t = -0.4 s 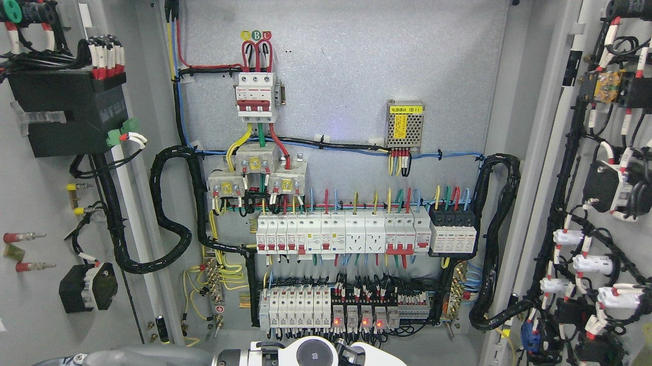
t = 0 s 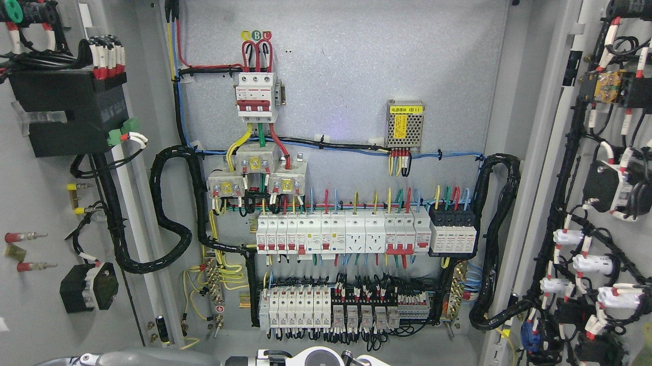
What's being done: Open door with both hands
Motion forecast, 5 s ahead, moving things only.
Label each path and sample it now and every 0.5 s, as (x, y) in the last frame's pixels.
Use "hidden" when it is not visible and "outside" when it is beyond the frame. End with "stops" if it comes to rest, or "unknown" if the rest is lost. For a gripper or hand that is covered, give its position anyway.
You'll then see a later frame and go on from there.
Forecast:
robot's right hand: outside (110, 356) (230, 328) outside outside outside outside outside outside outside outside

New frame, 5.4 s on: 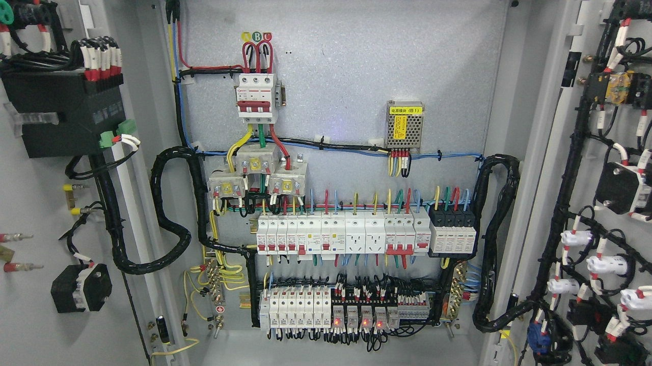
grey cabinet door with black meter box: (55, 193) (54, 195) (53, 197) (51, 199) (50, 201) stops

